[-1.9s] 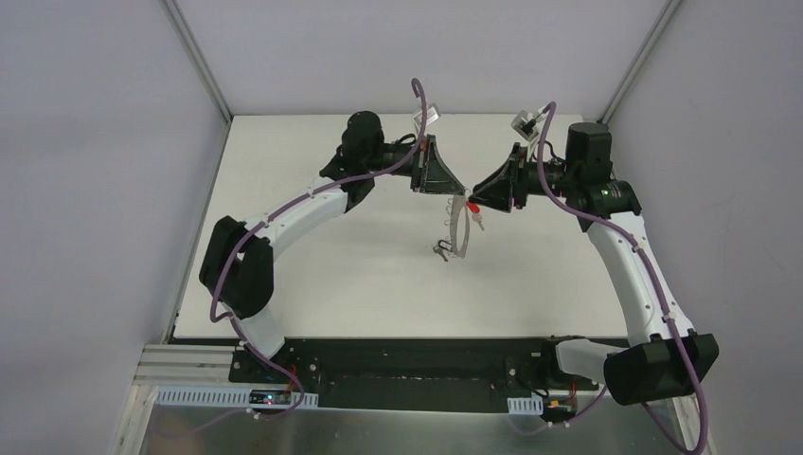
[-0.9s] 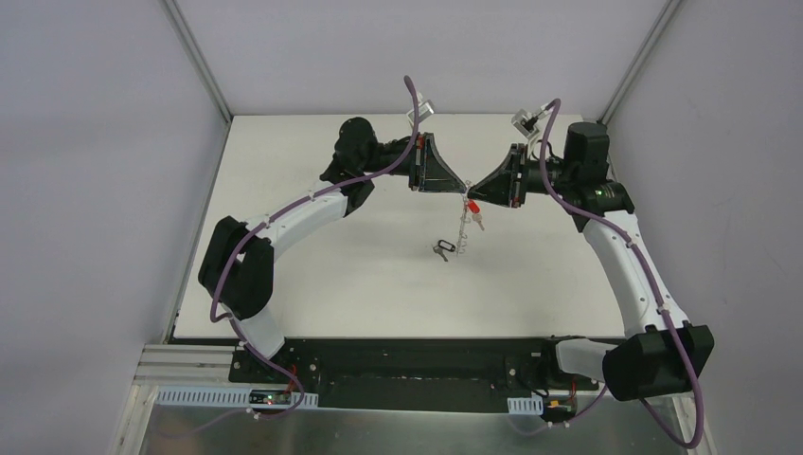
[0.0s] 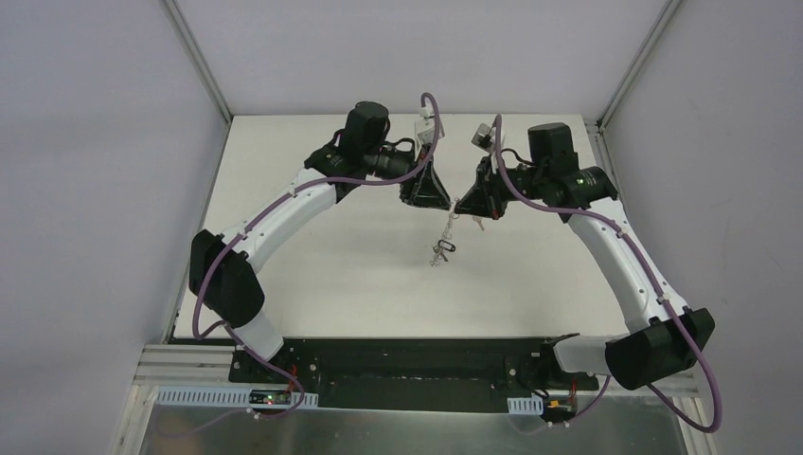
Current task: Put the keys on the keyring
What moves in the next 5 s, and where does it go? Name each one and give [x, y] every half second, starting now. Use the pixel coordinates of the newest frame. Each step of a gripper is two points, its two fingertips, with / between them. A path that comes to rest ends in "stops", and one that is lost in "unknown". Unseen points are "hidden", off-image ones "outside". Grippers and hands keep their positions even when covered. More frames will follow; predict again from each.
large metal keyring: [445, 235] [447, 236] [447, 235] [449, 226] [453, 218] [460, 214] [457, 216] [448, 231] [443, 242] stops
robot's left gripper: [451, 199]/[452, 204] [453, 205]/[453, 209] [454, 209]/[454, 209] [463, 185]/[463, 185] [463, 184]/[463, 184] [465, 185]/[465, 185] [465, 186]/[465, 186] [459, 194]/[460, 197] [447, 213]/[447, 218] stops
robot's right gripper: [455, 209]/[455, 209] [454, 212]/[454, 212] [454, 211]/[454, 211] [472, 194]/[476, 187] [471, 191]/[473, 187] [468, 193]/[469, 189] [465, 194]/[465, 194] [457, 209]/[457, 209] [455, 218]/[455, 218] [454, 223]/[454, 223] [452, 224]/[452, 224]

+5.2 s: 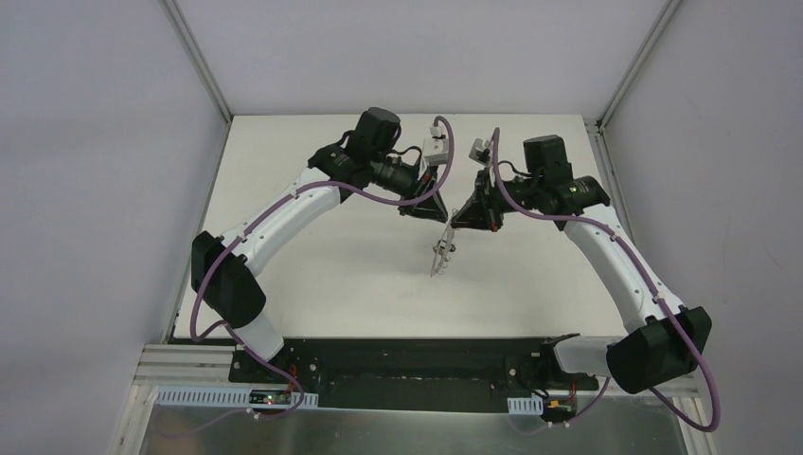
large metal keyring: [443, 245] [442, 249] [444, 252] [447, 249] [445, 252] [446, 253] [451, 251] [470, 253] [485, 255] stops
robot's left gripper: [450, 216]/[450, 218] [448, 222]/[448, 222] [449, 221]/[449, 221] [452, 219]/[452, 219] [452, 220]/[452, 220] [452, 221]/[452, 221] [452, 220]/[452, 220] [431, 202]/[439, 214] [428, 228]/[440, 233] [435, 239]/[443, 242] [437, 240]/[442, 241]
robot's right gripper: [452, 223]/[452, 223] [456, 220]/[457, 216] [454, 221]/[457, 214] [453, 224]/[454, 218] [452, 222]/[452, 221] [450, 224]/[451, 222] [451, 224]/[451, 224] [482, 222]/[482, 222] [495, 229]/[495, 229] stops

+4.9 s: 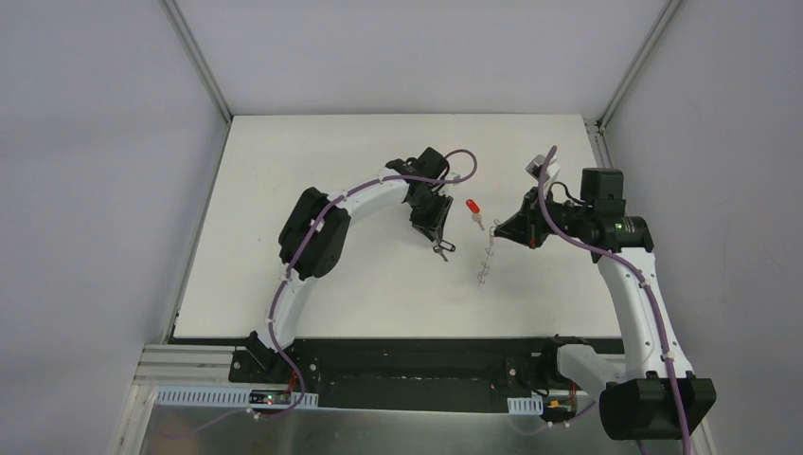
large metal keyring: [488, 253] [484, 255] [481, 256] [481, 256] [476, 260] [448, 263] [437, 272] [435, 269] [436, 266] [437, 262] [439, 257]
key with black tag: [443, 249] [443, 249] [443, 249] [445, 235] [442, 234] [436, 237] [432, 242] [429, 245] [428, 243] stops
robot's left gripper: [437, 240]/[442, 241] [439, 244]/[442, 245] [440, 245]/[440, 245] [446, 233]/[446, 233] [443, 223]/[443, 223] [438, 229]/[438, 229] [437, 233]/[437, 233] [437, 239]/[437, 239] [436, 242]/[436, 242] [434, 243]/[434, 243] [432, 235]/[432, 235]
robot's right gripper: [495, 231]/[495, 231] [495, 233]/[495, 233] [494, 233]/[494, 233] [492, 234]/[492, 234] [480, 239]/[480, 239] [454, 239]/[454, 239] [443, 245]/[443, 245] [441, 244]/[441, 244] [440, 244]/[440, 244] [439, 239]/[439, 239] [438, 230]/[438, 230]

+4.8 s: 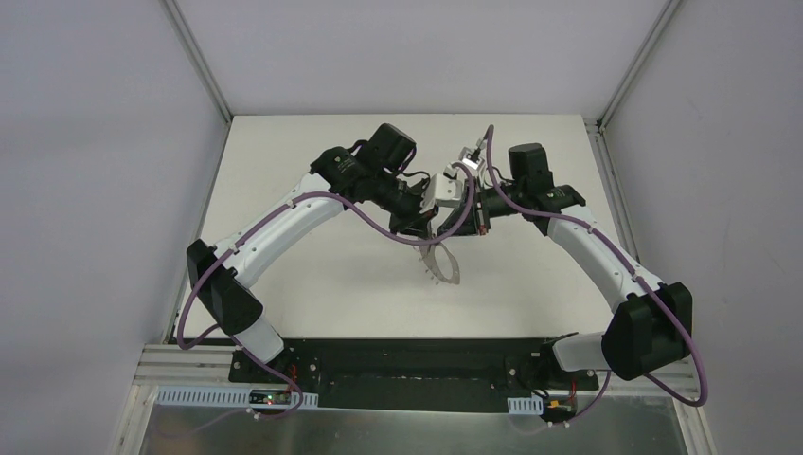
large metal keyring: [438, 260] [443, 249] [439, 240] [435, 238] [442, 236] [439, 238] [427, 245] [430, 248] [432, 250] [430, 242] [434, 232]
key with black tag: [425, 240] [430, 234] [436, 220] [435, 220] [437, 220] [433, 221] [423, 227] [424, 230] [425, 233] [425, 225] [428, 210]
robot's left gripper: [432, 238]/[432, 238] [431, 228]/[432, 232] [429, 208]/[431, 214] [441, 207]/[444, 212] [443, 210]/[443, 210] [441, 204]/[441, 204] [430, 217]/[430, 217] [432, 224]/[432, 224] [432, 224]/[432, 224] [433, 224]/[433, 224] [432, 201]/[434, 204]
robot's right gripper: [438, 233]/[438, 233] [439, 221]/[439, 221] [442, 214]/[442, 214] [442, 206]/[442, 206] [443, 205]/[443, 205] [445, 213]/[446, 209] [446, 214]/[447, 206] [438, 212]/[437, 208] [434, 217]/[433, 215] [433, 220]/[433, 220] [435, 198]/[435, 198]

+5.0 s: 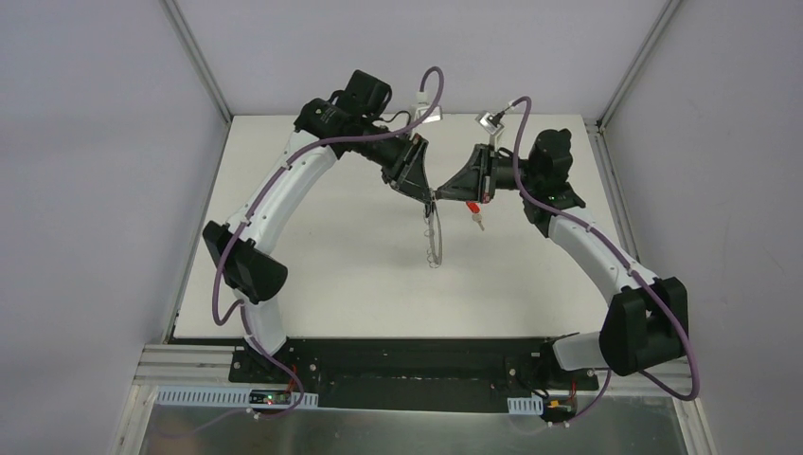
large metal keyring: [434, 231] [434, 210] [437, 207] [442, 209] [441, 213] [426, 233] [427, 235] [428, 237] [429, 238] [431, 235] [438, 226]
key with black tag: [428, 209] [433, 196] [438, 195] [440, 192] [432, 201] [421, 219] [418, 221] [419, 222] [421, 223] [425, 220] [434, 210]
robot's left gripper: [431, 197]/[434, 200] [440, 178]/[442, 179] [444, 179]/[446, 179] [447, 175]/[447, 175] [436, 180]/[436, 180] [429, 212]/[429, 212] [429, 212]/[429, 212] [430, 212]/[430, 212] [429, 213]/[429, 213] [429, 213]/[429, 213] [431, 196]/[433, 199]
robot's right gripper: [436, 193]/[436, 193] [441, 179]/[441, 179] [447, 172]/[447, 172] [448, 169]/[448, 169] [449, 176]/[448, 175] [439, 196]/[437, 192] [434, 207]/[432, 202] [431, 210]/[430, 207] [430, 207]/[429, 205] [428, 207]/[428, 207] [439, 182]/[439, 182]

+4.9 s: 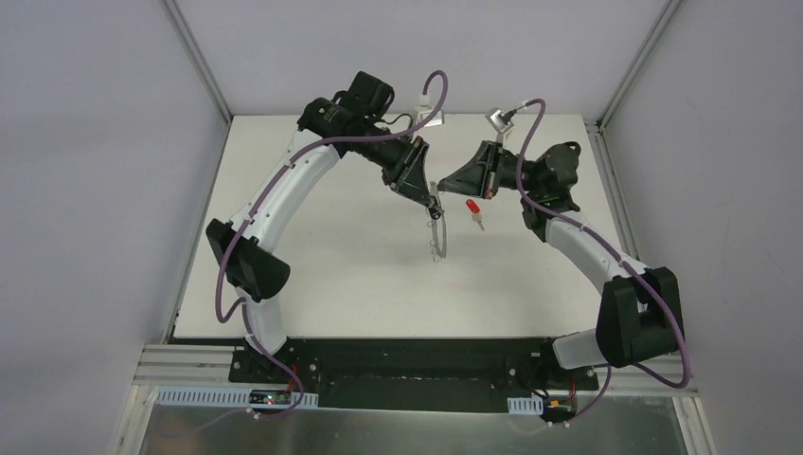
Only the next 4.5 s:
large metal keyring: [438, 226] [439, 221] [438, 210] [442, 210] [444, 212] [445, 212] [444, 214] [427, 219] [427, 248] [427, 248]
key with black tag: [434, 211] [429, 197] [429, 194] [433, 196] [434, 196] [433, 196] [428, 199] [415, 201] [412, 223] [413, 224]
robot's left gripper: [431, 199]/[433, 201] [435, 185]/[438, 188] [437, 181]/[439, 184] [442, 182]/[443, 183] [443, 183]/[444, 183] [443, 182]/[444, 182] [443, 184]/[443, 184] [429, 190]/[429, 190] [429, 212]/[429, 212] [431, 214]/[431, 214]
robot's right gripper: [438, 185]/[438, 185] [440, 176]/[440, 176] [441, 176]/[441, 176] [442, 174]/[442, 174] [443, 174]/[443, 174] [442, 176]/[442, 176] [442, 178]/[442, 178] [443, 193]/[443, 191] [437, 207]/[435, 202] [433, 211]/[432, 208]

